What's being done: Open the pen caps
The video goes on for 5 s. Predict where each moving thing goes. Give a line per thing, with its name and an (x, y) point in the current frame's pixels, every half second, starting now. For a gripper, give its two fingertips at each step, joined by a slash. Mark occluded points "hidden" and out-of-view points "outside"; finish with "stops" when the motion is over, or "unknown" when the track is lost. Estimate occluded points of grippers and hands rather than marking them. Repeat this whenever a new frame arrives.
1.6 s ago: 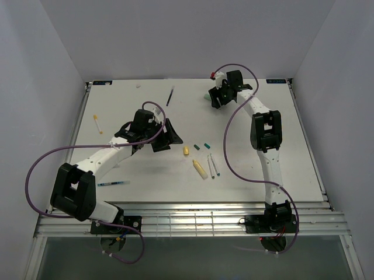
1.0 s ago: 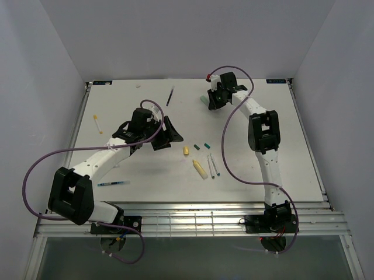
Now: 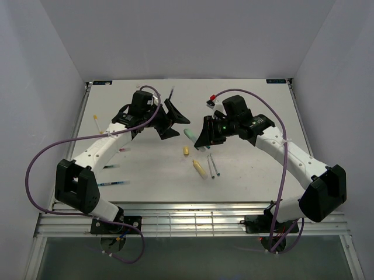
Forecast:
green highlighter: (197, 142) (195, 143) (192, 143) (190, 143) (189, 156) (189, 171) (193, 173) stops
green highlighter cap: (188, 132) (186, 133) (184, 133) (183, 133) (177, 135) (171, 139) (173, 148) (175, 151) stops
robot's left gripper: (180, 133)/(189, 122) (186, 134)/(191, 128) (188, 135)/(190, 132) (187, 134)/(189, 132) (179, 126)/(181, 124) (172, 141)/(175, 138) (174, 149)/(176, 147) (175, 152)/(180, 148) (169, 151)/(179, 145) (143, 128)/(157, 120) (142, 114)/(154, 108)
robot's right gripper: (196, 145)/(199, 144) (192, 143)/(195, 143) (188, 142)/(192, 142) (187, 144)/(190, 144) (190, 158)/(193, 156) (187, 173)/(190, 171) (193, 178)/(196, 176) (197, 176)/(200, 174) (186, 161)/(194, 157) (170, 114)/(182, 111) (174, 114)/(187, 113)

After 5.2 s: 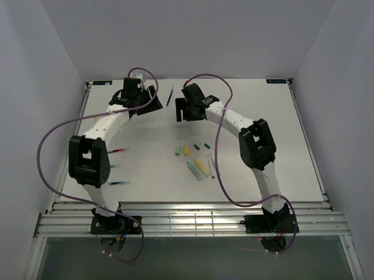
purple pen: (170, 96) (170, 96) (170, 96) (173, 97) (176, 103) (175, 114) (176, 126) (177, 133) (176, 133) (176, 131) (175, 137)
clear pen cap: (173, 88) (173, 88) hidden hidden (180, 95) (180, 106) (183, 116) (184, 122) (182, 122) (182, 121) (180, 126)
robot's left gripper: (150, 110)/(162, 107) (158, 103)/(170, 105) (159, 102)/(171, 106) (169, 99)/(176, 101) (176, 101)/(176, 101) (176, 115)/(176, 115) (176, 131)/(176, 131) (175, 135)/(175, 135) (174, 136)/(174, 136) (174, 134)/(174, 134) (172, 138)/(179, 137)
robot's right gripper: (179, 119)/(193, 119) (200, 131)/(214, 130) (208, 136)/(223, 135) (214, 136)/(229, 136) (218, 135)/(234, 134) (211, 139)/(225, 139) (189, 121)/(200, 125) (182, 115)/(188, 121) (178, 118)/(183, 123) (177, 122)/(181, 126) (176, 123)/(176, 124)

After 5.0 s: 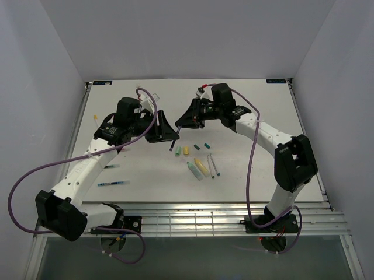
purple pen: (175, 138) (175, 135) (168, 138) (163, 157) (162, 167) (165, 171) (168, 171) (171, 170) (178, 172) (188, 170) (191, 169)
clear pen cap: (180, 126) (179, 124) (167, 114) (165, 118) (166, 145) (170, 148) stops
robot's left gripper: (172, 138)/(179, 137) (176, 143)/(180, 142) (175, 142)/(175, 142) (168, 166)/(168, 166) (166, 173)/(166, 173) (167, 179)/(167, 179) (172, 177)/(173, 177) (175, 176)/(176, 176) (177, 178)/(180, 176) (172, 182)/(180, 176) (134, 138)/(146, 131)
robot's right gripper: (176, 124)/(176, 125) (174, 123)/(175, 123) (168, 119)/(168, 120) (167, 106)/(168, 107) (168, 149)/(169, 149) (172, 151)/(174, 151) (170, 150)/(174, 150) (169, 147)/(178, 146) (186, 134)/(198, 132) (209, 159)/(220, 156) (207, 163)/(217, 159)

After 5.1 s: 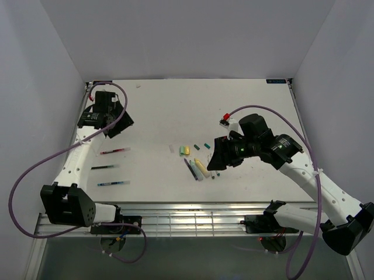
white marker with yellow end: hidden (98, 124) (98, 124) (98, 125) (112, 132) (136, 144) (152, 152) (153, 155) (152, 154) (150, 154) (148, 151)
small yellow marker cap: hidden (95, 117) hidden hidden hidden hidden (151, 138) (153, 141) (152, 141) (150, 140) (147, 138)
robot's left gripper: (120, 131)/(131, 124) (90, 134)/(97, 128) (93, 128)/(99, 123) (97, 126)/(98, 126) (109, 120)/(110, 119) (157, 137)/(158, 137) (152, 154)/(153, 153) (153, 155)/(154, 154) (153, 156)/(154, 155) (153, 159)/(157, 155) (155, 158)/(157, 157)
robot's right gripper: (207, 167)/(217, 164) (202, 168)/(213, 165) (198, 161)/(208, 159) (201, 155)/(211, 154) (203, 152)/(213, 151) (191, 141)/(200, 144) (166, 144)/(172, 146) (153, 140)/(158, 143) (147, 143)/(148, 143) (144, 140)/(145, 141) (144, 141)/(145, 142)

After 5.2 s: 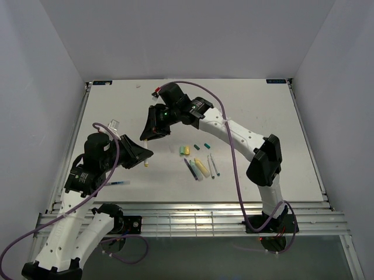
white marker with yellow end: (146, 149) (147, 153) (150, 162) (152, 165) (157, 164) (161, 163) (165, 164) (174, 165) (181, 166) (187, 170) (188, 173)
small yellow marker cap: (145, 136) (147, 136) (152, 120) (172, 137) (176, 146) (176, 148) (176, 149) (176, 149) hidden hidden hidden
robot's left gripper: (151, 154)/(153, 153) (153, 160)/(155, 158) (157, 166)/(159, 165) (155, 167)/(157, 165) (161, 167)/(163, 166) (164, 165)/(166, 163) (168, 167)/(170, 166) (178, 168)/(180, 167) (185, 169)/(188, 168) (190, 173)/(193, 171) (177, 175)/(187, 170)
robot's right gripper: (142, 138)/(144, 138) (139, 135)/(139, 136) (142, 116)/(142, 116) (175, 143)/(176, 143) (175, 146)/(176, 146) (176, 150)/(178, 150) (174, 150)/(179, 150) (209, 101)/(215, 103) (219, 131)/(226, 133) (218, 132)/(225, 134) (216, 134)/(223, 135)

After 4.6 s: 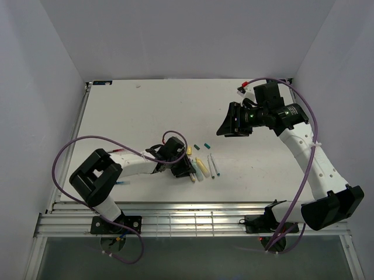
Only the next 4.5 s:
red pen: (115, 151) (115, 151) (115, 151) (115, 151) (115, 151) (115, 151) (115, 150) (119, 148) (129, 146) (149, 138)
robot's left gripper: (189, 174)/(195, 171) (169, 170)/(180, 164) (119, 140)/(126, 130) (104, 145)/(118, 140) (106, 145)/(119, 146) (108, 145)/(119, 149) (111, 148)/(120, 152) (119, 147)/(121, 148) (129, 148)/(131, 148) (159, 126)/(160, 126)
robot's right gripper: (217, 133)/(224, 134) (215, 134)/(222, 135) (211, 137)/(217, 139) (209, 139)/(215, 141) (206, 144)/(213, 146) (202, 146)/(209, 148) (201, 144)/(208, 146) (200, 141)/(207, 142) (200, 140)/(207, 141) (183, 127)/(191, 129)

